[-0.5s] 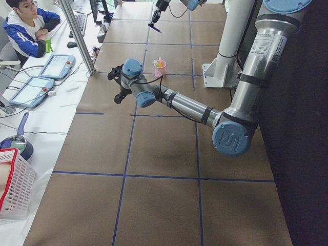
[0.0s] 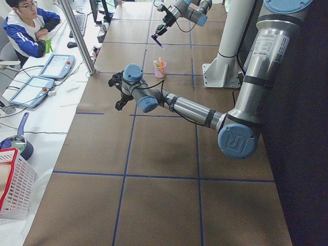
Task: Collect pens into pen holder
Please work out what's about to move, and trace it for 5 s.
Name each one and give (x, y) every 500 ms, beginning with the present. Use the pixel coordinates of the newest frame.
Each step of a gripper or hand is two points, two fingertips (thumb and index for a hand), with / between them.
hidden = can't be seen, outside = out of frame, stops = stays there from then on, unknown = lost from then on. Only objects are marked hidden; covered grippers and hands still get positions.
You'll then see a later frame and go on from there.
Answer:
purple pen: (157, 42) (157, 48) (157, 55) (157, 61) (159, 68) stops
human hand on the left: (44, 30)/(48, 32) (44, 30)/(48, 32) (44, 30)/(48, 32) (44, 30)/(48, 32) (44, 30)/(48, 32) (44, 30)/(48, 32) (44, 30)/(48, 32) (44, 29)/(48, 31) (43, 28)/(48, 31) (43, 29)/(48, 32) (44, 35)/(48, 39)
human hand on the right: (41, 35)/(38, 38) (41, 35)/(38, 38) (41, 35)/(38, 38) (41, 35)/(38, 38) (41, 35)/(38, 38) (41, 35)/(38, 38) (41, 35)/(38, 38) (41, 34)/(38, 38) (41, 34)/(38, 38) (41, 33)/(40, 37) (45, 32)/(45, 36)
robot's left gripper: (121, 109)/(131, 99) (123, 115)/(133, 105) (123, 116)/(133, 106) (122, 117)/(133, 107) (121, 117)/(132, 107) (117, 128)/(126, 117) (121, 150)/(126, 135) (127, 168)/(131, 151) (143, 186)/(144, 167) (148, 193)/(150, 174) (149, 188)/(150, 169)
robot's right gripper: (154, 40)/(153, 39) (154, 50)/(153, 49) (153, 55)/(153, 54) (154, 57)/(152, 55) (157, 55)/(152, 50) (152, 46)/(148, 41) (151, 24)/(150, 19) (157, 7)/(157, 2) (162, 4)/(163, 1) (164, 1)/outside (165, 1)/outside

